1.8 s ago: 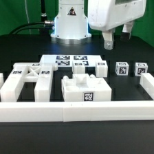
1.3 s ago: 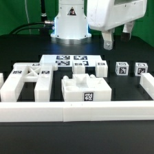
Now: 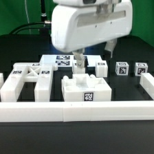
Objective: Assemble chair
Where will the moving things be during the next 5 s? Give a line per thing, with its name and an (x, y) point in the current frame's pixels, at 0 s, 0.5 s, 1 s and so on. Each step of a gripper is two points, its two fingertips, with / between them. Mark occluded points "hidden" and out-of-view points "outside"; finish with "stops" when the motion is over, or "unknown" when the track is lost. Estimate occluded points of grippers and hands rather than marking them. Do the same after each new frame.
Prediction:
white chair seat: (86, 90) (86, 90) (86, 90) (86, 90) (85, 90) (86, 90) (96, 91) (111, 94) (127, 96) stops
gripper: (84, 69)/(105, 61) (84, 73)/(110, 67) (89, 79)/(118, 77) (88, 88)/(116, 86) (97, 88)/(108, 87) (102, 87)/(103, 87) (117, 90)/(118, 90) (143, 94)/(145, 94) (147, 94)/(148, 94) (138, 89)/(151, 88) (113, 71)/(142, 68)

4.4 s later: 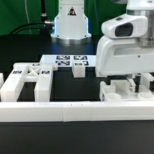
gripper: (138, 91)/(151, 90) (120, 76)/(149, 73) (93, 64)/(120, 62) (86, 65)/(112, 63) (85, 64)/(109, 62) (89, 60)/(114, 59) (90, 61)/(114, 61) (90, 65)/(114, 64) (90, 67)/(113, 67) (93, 68)/(109, 68) (96, 66)/(106, 65)

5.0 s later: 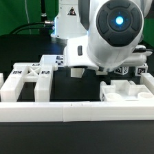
white chair leg: (101, 66) (104, 53) (108, 51) (109, 56) (129, 51) (140, 57) (144, 61) (147, 69) (148, 75) (148, 78) (148, 79)
gripper: (96, 66)/(106, 65) (99, 54)/(110, 53) (99, 57)/(111, 56) (102, 56)/(114, 54) (122, 49)/(136, 48) (131, 52)/(145, 51) (139, 56)/(152, 55) (142, 65)/outside (142, 70)/outside (143, 72)/outside (143, 72)/outside

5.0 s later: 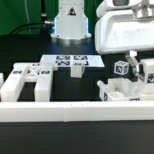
white chair seat: (128, 94) (128, 94) (128, 94) (128, 94) (128, 94) (126, 93) (127, 93) (132, 91) stops
white chair leg: (148, 79) (148, 79) (148, 79) (148, 79) (148, 79) (146, 79) (148, 78) (150, 77) stops
gripper: (143, 72)/outside (133, 70)/outside (135, 59)/outside (131, 64)/outside (134, 71)/outside (143, 70)/outside (143, 69)/outside (145, 68)/outside (146, 66)/outside (139, 65)/outside (139, 67)/outside

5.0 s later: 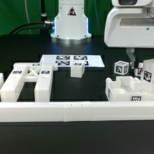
gripper: (139, 67)/outside (142, 72)/outside (149, 71)/outside (147, 72)/outside (146, 72)/outside (145, 71)/outside (148, 71)/outside (147, 68)/outside (142, 70)/outside (140, 72)/outside (140, 74)/outside

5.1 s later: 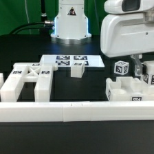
gripper: (143, 73)/outside (145, 73)/outside (145, 71)/outside (149, 70)/outside (142, 68)/outside (138, 70)/outside (138, 73)/outside (144, 72)/outside (146, 72)/outside (147, 70)/outside (148, 69)/outside

